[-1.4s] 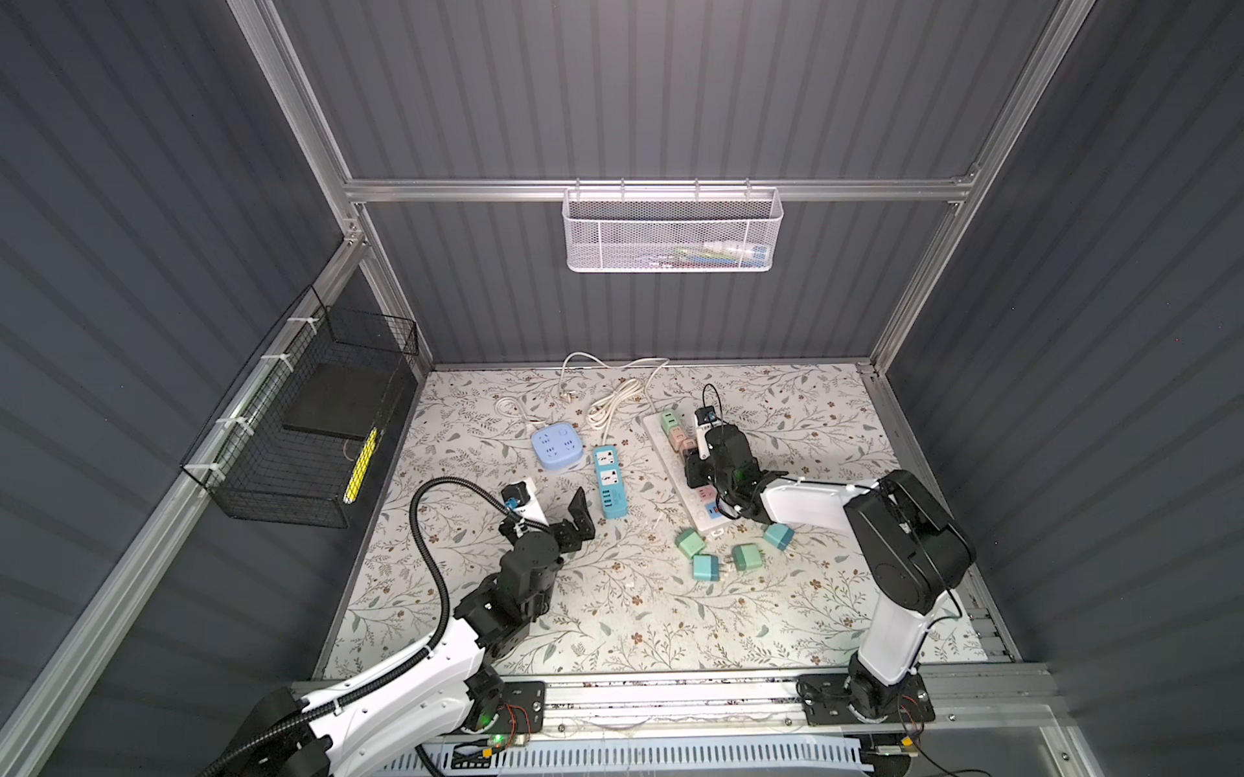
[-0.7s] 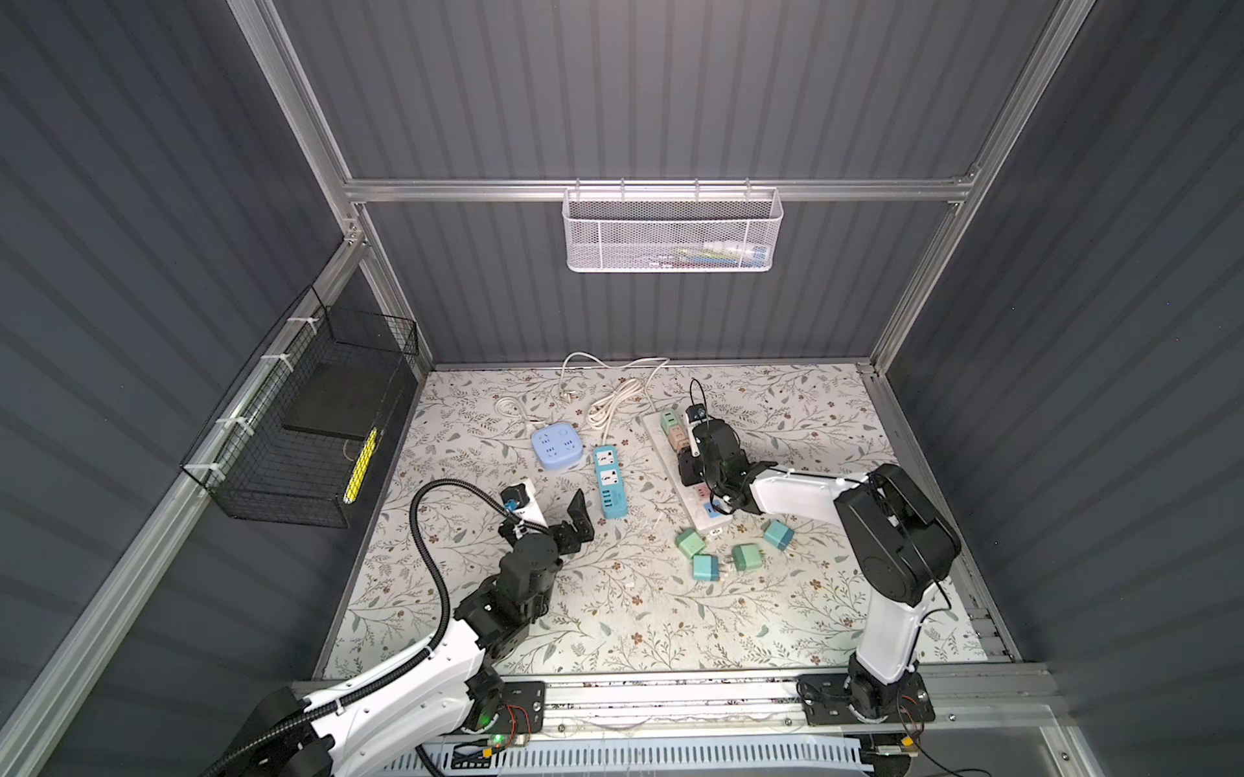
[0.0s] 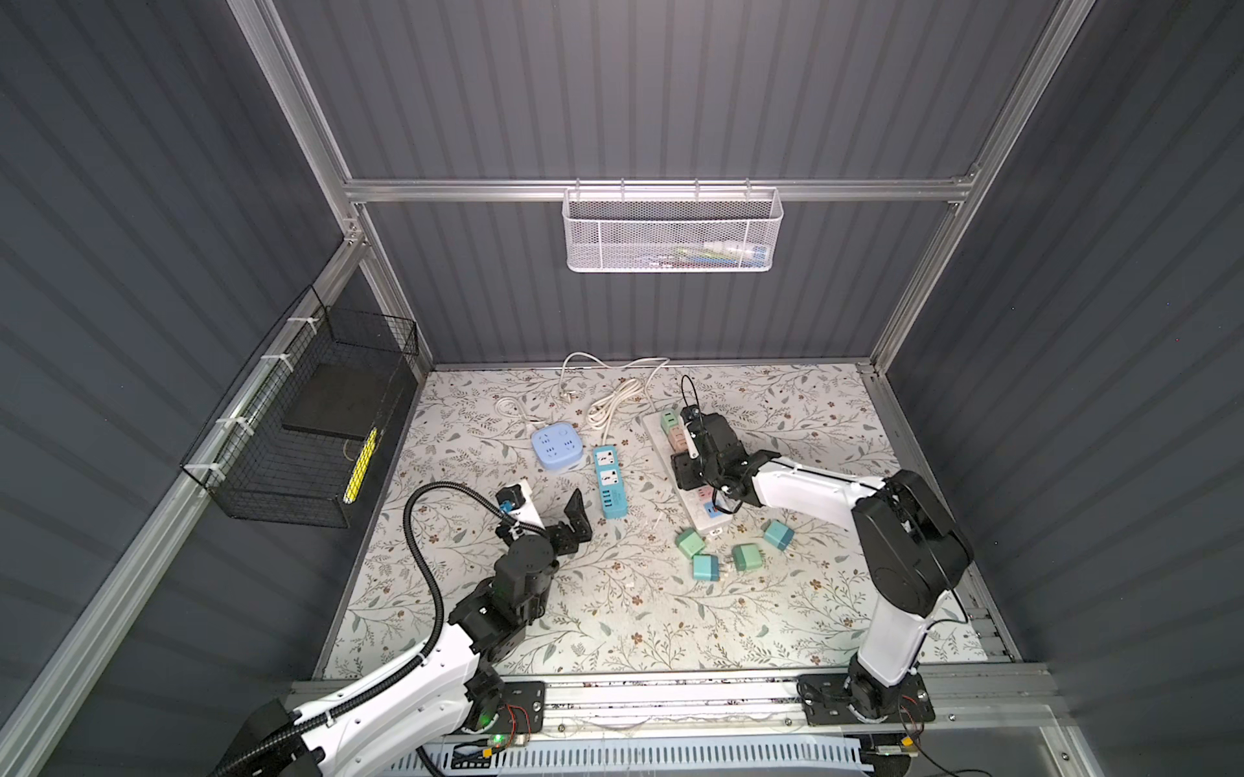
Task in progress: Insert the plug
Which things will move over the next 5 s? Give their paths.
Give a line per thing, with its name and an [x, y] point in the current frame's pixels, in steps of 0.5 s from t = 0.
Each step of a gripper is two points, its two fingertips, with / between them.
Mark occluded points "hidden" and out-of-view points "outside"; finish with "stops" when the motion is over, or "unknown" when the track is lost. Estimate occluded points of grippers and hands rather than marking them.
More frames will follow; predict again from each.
robot's left gripper: [530, 502]/[578, 492] [538, 494]/[588, 483] [541, 495]/[591, 486] [553, 481]/[603, 471] [553, 492]/[602, 477] [561, 511]/[610, 498] [562, 507]/[610, 494] [565, 499]/[614, 487] [564, 497]/[613, 486] [555, 494]/[605, 482] [551, 498]/[601, 486]
robot's right gripper: [672, 465]/[699, 457] [685, 436]/[712, 431] [685, 444]/[710, 441] [700, 427]/[741, 424] [718, 441]/[751, 440] [687, 528]/[715, 518] [677, 562]/[708, 549] [678, 554]/[709, 541] [650, 560]/[678, 549] [641, 548]/[671, 538] [641, 546]/[672, 537]

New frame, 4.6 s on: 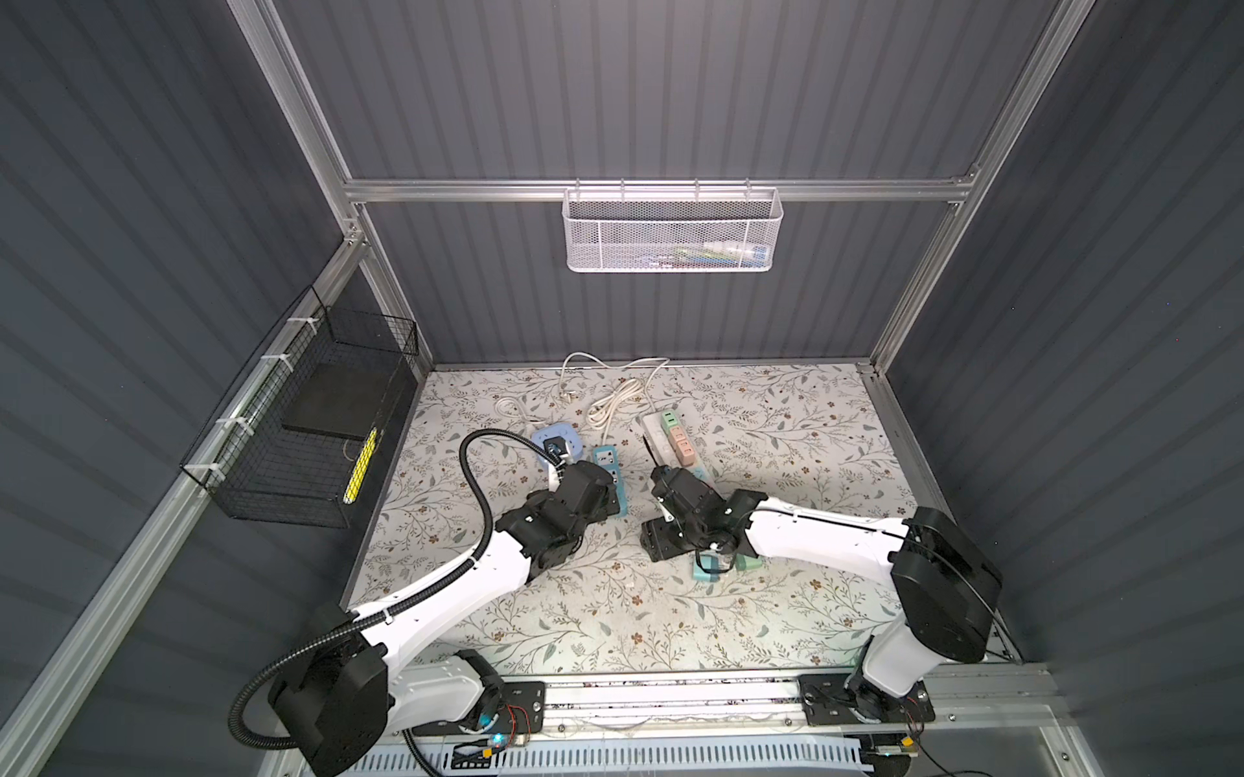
robot's left gripper: [555, 494]/[604, 481] [551, 499]/[601, 486] [549, 500]/[599, 488] [541, 497]/[592, 483] [539, 495]/[590, 482] [535, 496]/[586, 483] [522, 490]/[573, 473] [546, 493]/[596, 481] [627, 495]/[662, 506] [636, 538]/[662, 562] [641, 547]/[659, 562]
robot's right gripper: [642, 543]/[672, 534] [641, 547]/[673, 539] [623, 541]/[651, 534] [639, 566]/[657, 553] [646, 557]/[672, 535] [655, 555]/[683, 532] [652, 575]/[679, 550] [669, 549]/[699, 527] [713, 467]/[744, 463] [719, 477]/[749, 475] [717, 479]/[747, 477]

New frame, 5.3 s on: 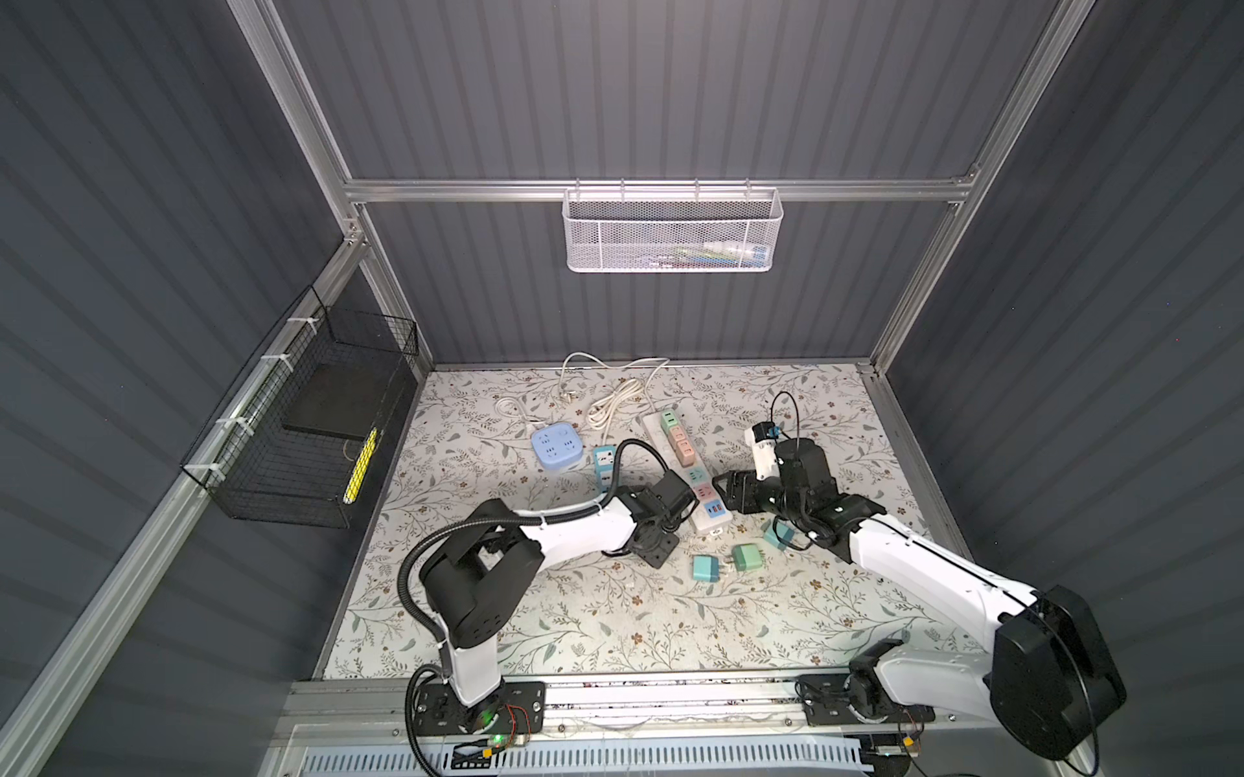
robot's left gripper: [645, 536]/[661, 549] [674, 485]/[691, 499] [690, 493]/[706, 510] [671, 482]/[702, 508] [545, 497]/[592, 486] [529, 525]/[572, 503] [535, 537]/[576, 515] stops
robot's right gripper: [713, 482]/[740, 480] [693, 492]/[707, 490] [688, 495]/[697, 494] [694, 490]/[701, 489] [718, 479]/[729, 479] [698, 466]/[709, 464] stops

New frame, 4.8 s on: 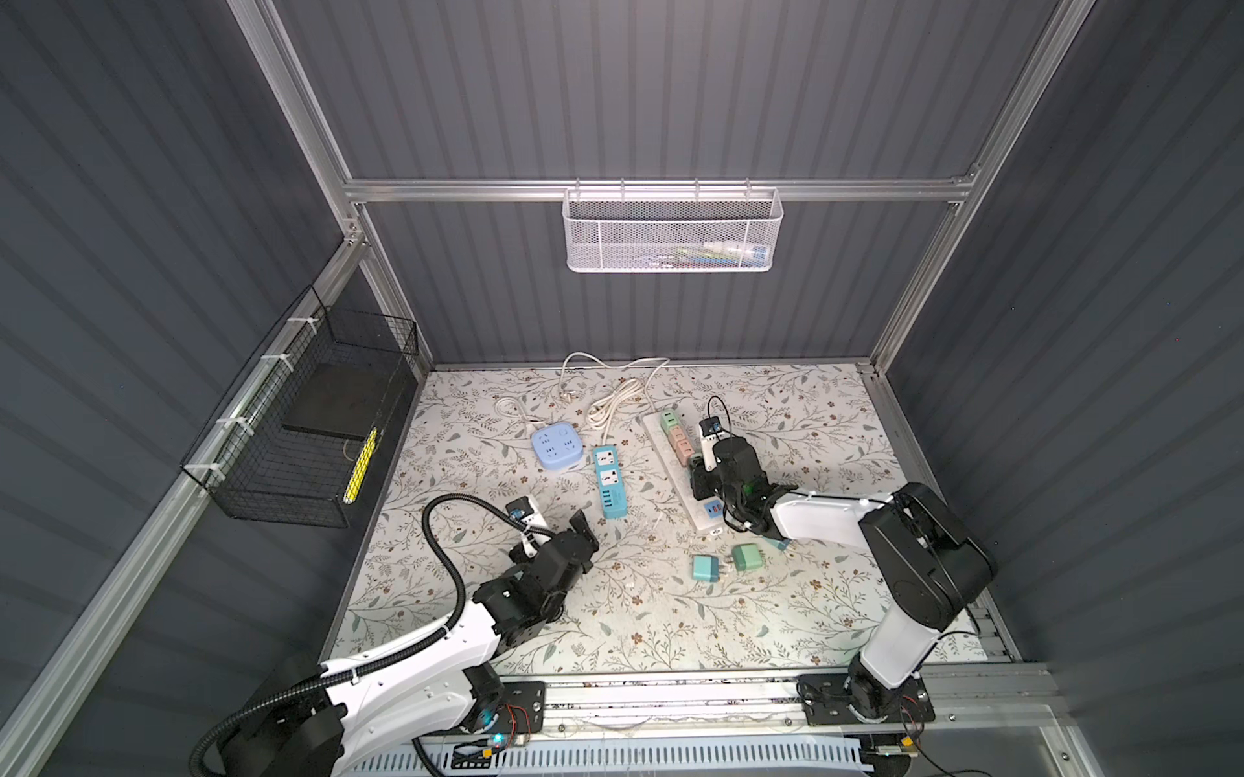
robot's left gripper: [540, 534]/[582, 514] [540, 533]/[583, 513] [538, 532]/[581, 512] [538, 530]/[581, 510] [538, 527]/[582, 508] [549, 512]/[595, 498] [552, 513]/[599, 500] [555, 514]/[601, 502] [558, 515]/[604, 503] [614, 502]/[657, 507] [602, 503]/[646, 506]
robot's right gripper: [689, 463]/[701, 459] [686, 465]/[697, 462] [683, 464]/[694, 461] [682, 465]/[694, 462] [677, 480]/[697, 473] [675, 444]/[698, 438] [693, 461]/[714, 457] [691, 459]/[711, 456] [691, 460]/[711, 457] [705, 461]/[732, 458] [696, 562]/[724, 556]

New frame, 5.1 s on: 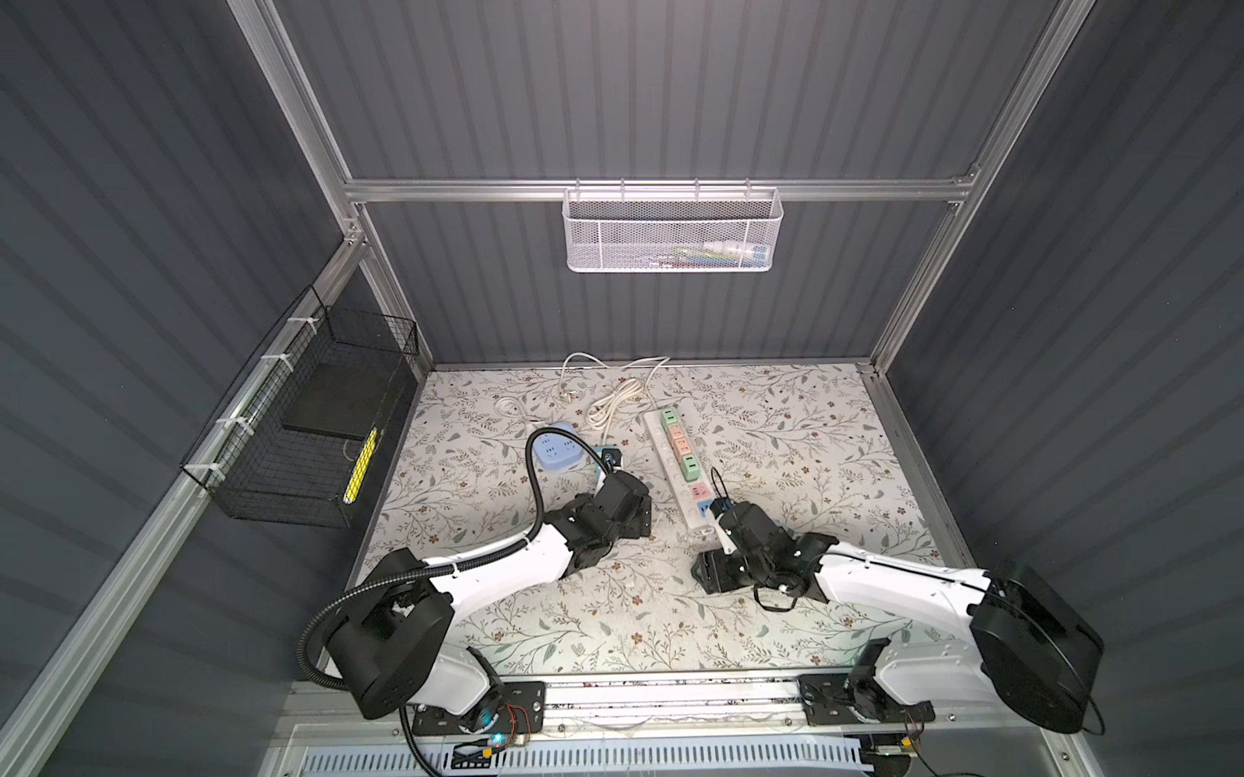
teal plug: hidden [686, 563] [682, 561] [680, 561] hidden hidden hidden hidden [523, 567] stops
robot's left gripper: [601, 503]/[645, 505] [598, 500]/[642, 501] [597, 502]/[641, 503] [596, 502]/[640, 503] [604, 510]/[645, 516] [658, 547]/[689, 566] [668, 555]/[687, 568] [671, 533]/[689, 546] [689, 504]/[705, 521] stops
robot's right gripper: [694, 572]/[722, 566] [679, 585]/[707, 581] [672, 568]/[701, 567] [646, 582]/[675, 580] [668, 539]/[711, 533] [756, 490]/[774, 493] [749, 498]/[767, 500] [738, 504]/[757, 506] [704, 494]/[723, 491] [693, 512]/[706, 511] [694, 509]/[703, 508]

